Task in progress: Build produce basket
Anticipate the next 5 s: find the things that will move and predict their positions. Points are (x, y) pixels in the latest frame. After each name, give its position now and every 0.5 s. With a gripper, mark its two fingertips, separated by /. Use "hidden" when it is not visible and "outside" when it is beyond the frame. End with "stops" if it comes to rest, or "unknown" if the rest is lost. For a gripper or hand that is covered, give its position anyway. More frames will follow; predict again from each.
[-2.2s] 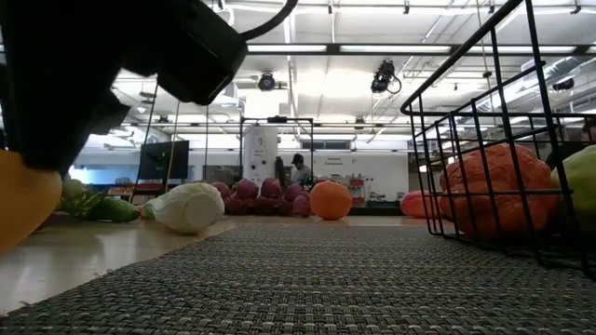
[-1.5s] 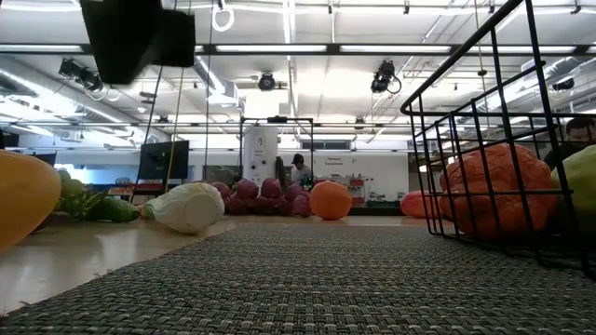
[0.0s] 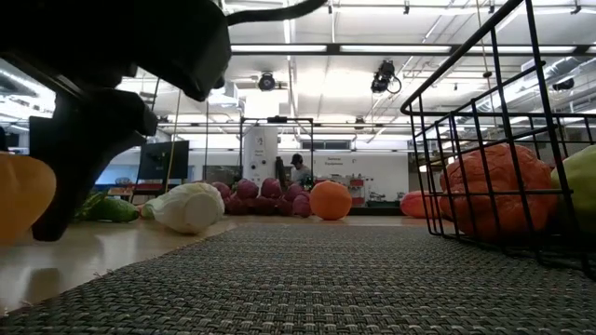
yellow mango: (15, 197) (7, 202) (15, 204) (27, 202) (28, 202) (28, 202) (28, 202) (28, 202) (28, 202) (29, 202) (40, 199)
robot's left gripper: (40, 239)/outside (45, 237)/outside (153, 226)/(149, 225) (304, 94)/(305, 93) (293, 33)/(293, 32) (172, 61)/(154, 17) outside (12, 143)/outside outside outside (4, 206)/outside

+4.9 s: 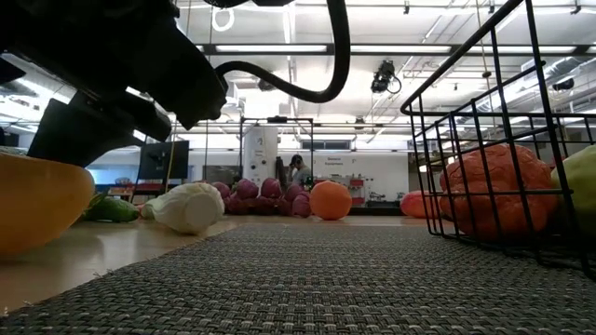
yellow mango: (34, 204) (68, 178) (134, 135) (310, 42) (398, 38) (459, 11) (479, 1) (494, 2) (503, 1) (558, 45) (572, 135)
robot's left gripper: (9, 206)/outside (33, 205)/outside (178, 141)/(157, 112) (318, 57)/(336, 14) (377, 59)/(410, 23) (440, 23)/outside (459, 3)/outside (469, 8)/outside (474, 3)/outside (473, 3)/outside outside
robot's right gripper: outside outside outside outside outside/(576, 9) outside/(575, 22) outside/(553, 21) outside outside/(577, 9) outside outside

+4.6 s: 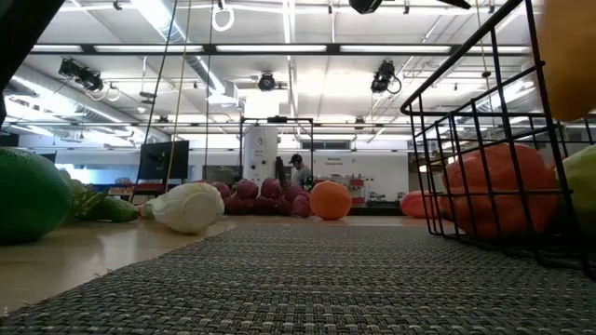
yellow mango: (572, 56) (572, 154) (573, 194) stops
robot's left gripper: (472, 3)/outside outside (474, 4)/outside (436, 38)/outside (387, 84)/(420, 41) (331, 115)/(359, 82) (318, 112)/(344, 83) (321, 110)/(349, 81) (323, 106)/(356, 75) (323, 106)/(360, 75) (319, 107)/(355, 80)
robot's right gripper: outside outside outside/(560, 37) (487, 56)/(519, 81) (464, 101)/(496, 113) (451, 151)/(482, 155) (447, 174)/(478, 177) (453, 191)/(491, 194) (451, 218)/(489, 222) (449, 202)/(477, 211) (456, 105)/(486, 132)

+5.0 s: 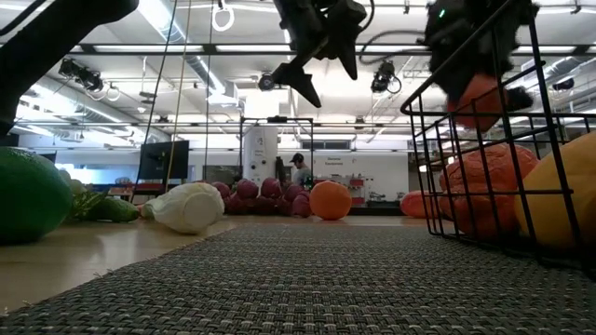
round red fruit: (478, 102) (545, 47) (590, 30) hidden hidden hidden hidden hidden hidden hidden hidden
robot's left gripper: (319, 107)/(355, 80) (339, 101)/(369, 68) (326, 104)/(349, 72) (336, 100)/(362, 66) (336, 101)/(362, 66) (346, 96)/(375, 59) (340, 86)/(369, 47) (321, 84)/(348, 49) (311, 88)/(339, 57) (303, 92)/(330, 64) (299, 93)/(326, 66)
robot's right gripper: (456, 105)/(486, 132) (527, 39)/(589, 69) outside outside (547, 65)/outside (442, 100)/(490, 123) (452, 165)/(489, 169) (488, 191)/(514, 184) (495, 206)/(520, 199) (491, 214)/(517, 210) (501, 220)/(517, 217)

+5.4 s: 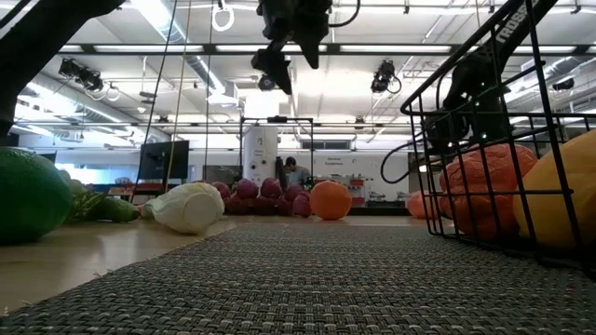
dark green cucumber: hidden (498, 151) (480, 67) hidden hidden hidden hidden hidden hidden hidden hidden
robot's left gripper: (289, 95)/(315, 69) (291, 96)/(314, 76) (291, 99)/(311, 84) (295, 99)/(316, 84) (296, 99)/(315, 84) (298, 98)/(320, 82) (295, 97)/(314, 80) (286, 100)/(303, 85) (272, 122)/(282, 112) (280, 124)/(293, 112) (250, 128)/(270, 122)
robot's right gripper: (526, 215)/(531, 214) (507, 150)/(516, 152) (495, 58)/(502, 67) outside outside (497, 64)/(525, 82) (428, 96)/(459, 109) (412, 133)/(443, 141) (415, 137)/(444, 144) stops

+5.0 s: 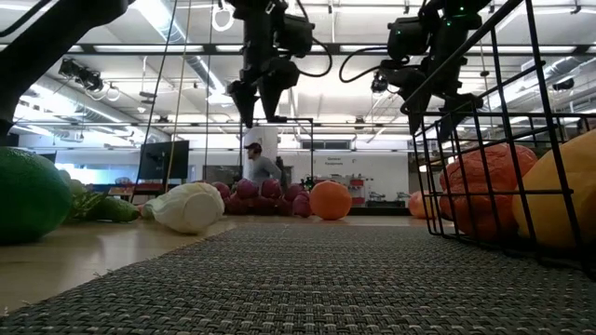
orange carrot: (160, 210) (160, 210) (160, 210) (160, 210) (160, 210) (158, 203) (169, 169) (233, 99) (312, 37) (337, 15) (339, 9)
robot's left gripper: (250, 128)/(270, 122) (227, 121)/(247, 114) (172, 153)/(205, 152) (131, 199)/(164, 203) (146, 209)/(173, 213) (147, 214)/(157, 215) (160, 173)/(165, 173) (219, 116)/(225, 111) (317, 55)/(322, 43) (341, 19)/(344, 2) (337, 22)/outside
robot's right gripper: (416, 135)/(445, 144) (412, 134)/(439, 144) (401, 130)/(428, 142) (397, 125)/(426, 139) (396, 119)/(425, 136) (395, 116)/(426, 133) (396, 116)/(425, 132) (403, 102)/(433, 121) (389, 32)/(414, 66) outside/(347, 29) (331, 7)/(339, 26)

